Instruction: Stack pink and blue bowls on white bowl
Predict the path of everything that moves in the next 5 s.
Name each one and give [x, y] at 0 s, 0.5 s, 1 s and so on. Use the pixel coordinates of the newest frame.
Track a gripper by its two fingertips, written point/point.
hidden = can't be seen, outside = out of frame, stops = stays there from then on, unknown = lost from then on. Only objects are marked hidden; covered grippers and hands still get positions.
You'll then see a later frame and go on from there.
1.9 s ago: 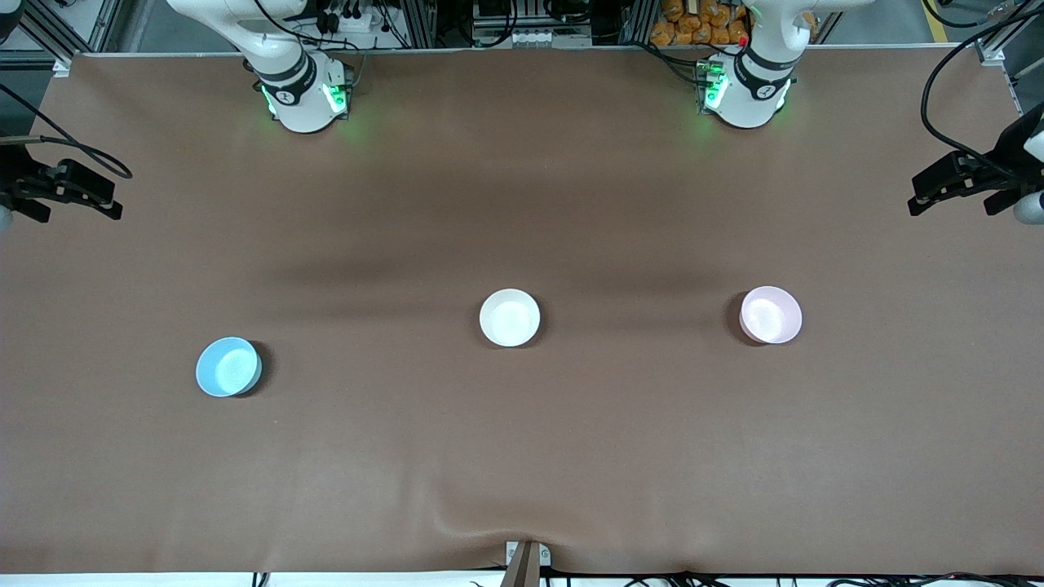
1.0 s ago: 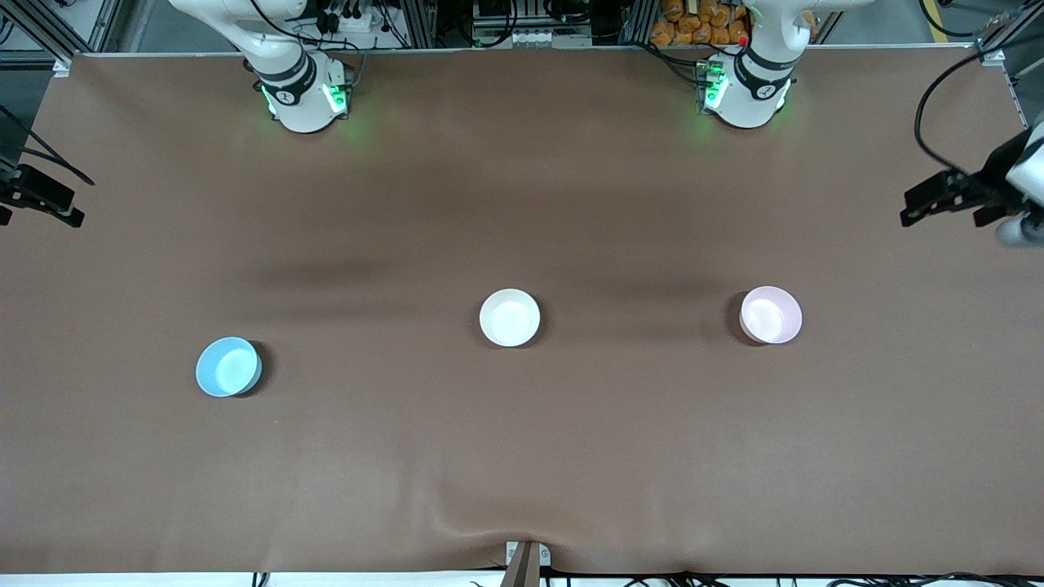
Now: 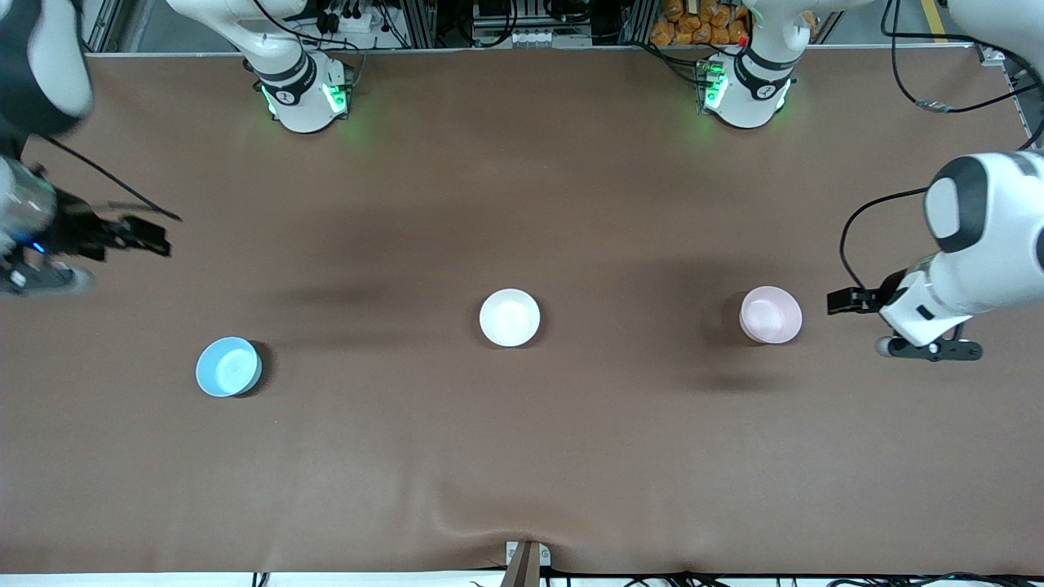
pink bowl: [770, 315] [770, 315] [770, 315] [770, 315] [769, 315] [760, 325] [711, 334] [616, 321] [542, 309] [513, 309] [511, 314]
blue bowl: [228, 367] [228, 367] [228, 367] [228, 367] [228, 367] [228, 367] [228, 367] [228, 367] [230, 373] [234, 373] [254, 365]
robot's left gripper: [833, 310]/[885, 313] [805, 313]/[851, 315] [794, 323]/[827, 325] [789, 326]/[812, 328] [790, 323]/[806, 324] [795, 329]/[796, 329] [753, 339]/[754, 339] [645, 318]/[647, 318] [559, 306]/[560, 306] [542, 310]/[543, 310] [539, 313]/[540, 313]
robot's right gripper: [106, 254]/[165, 250] [161, 310]/[212, 307] [166, 334]/[215, 331] [177, 362]/[225, 358] [180, 374]/[226, 370] [181, 371]/[225, 367] [185, 371]/[228, 368] [198, 372]/[221, 370] [206, 374]/[208, 374] [204, 378]/[205, 378] [222, 369]/[223, 369]

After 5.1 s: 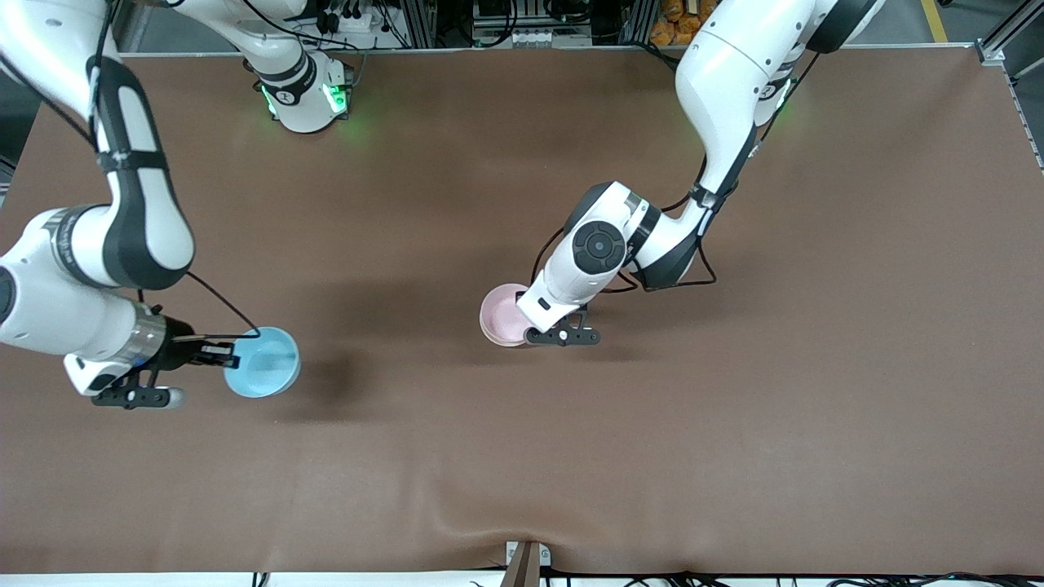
blue bowl: [261, 362] [317, 343] [351, 332] [395, 316] [450, 302] [484, 307] [503, 305] [506, 305] [507, 312] stops
robot's left gripper: [539, 313]/[540, 313] [536, 315]/[538, 315] [526, 324]/[554, 325] [605, 345]/[654, 340] [716, 356]/[769, 352] [816, 310]/[878, 311] [866, 219]/[936, 219] [899, 179]/[972, 176] [919, 197]/[993, 194] stops
robot's right gripper: [234, 363]/[236, 363] [296, 334]/[297, 335] [327, 324]/[329, 324] [366, 308]/[367, 309] [423, 293]/[425, 294] [458, 297]/[459, 298] [475, 299]/[477, 299] [479, 299]/[480, 299] [479, 306]/[480, 306] [456, 305]/[485, 314] [361, 316]/[401, 328]

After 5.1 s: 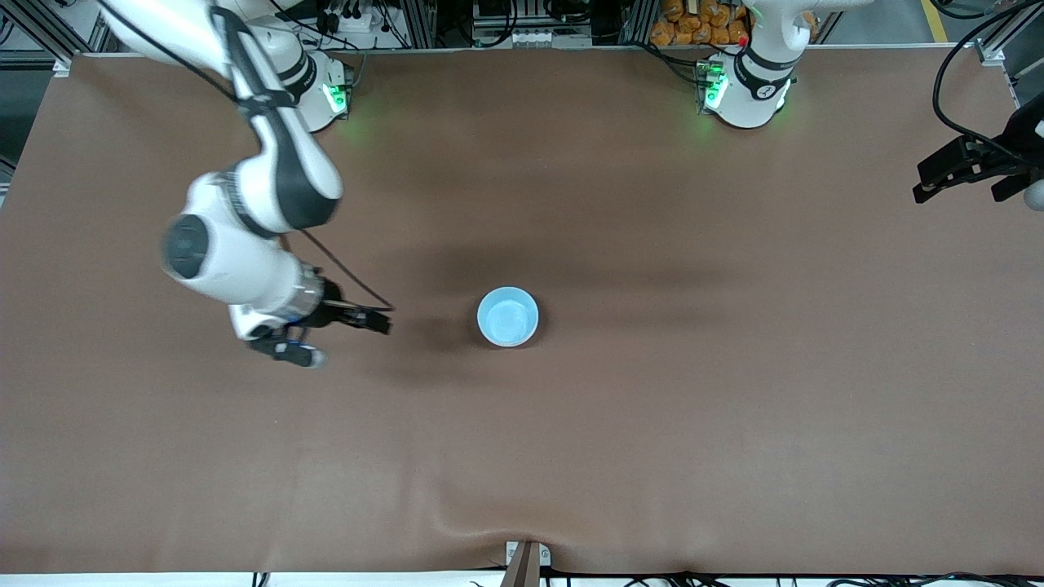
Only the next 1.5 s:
robot's right gripper: [343, 317]/[384, 328] [208, 287]/[258, 287] [118, 239]/[174, 234] [71, 204]/[134, 200]

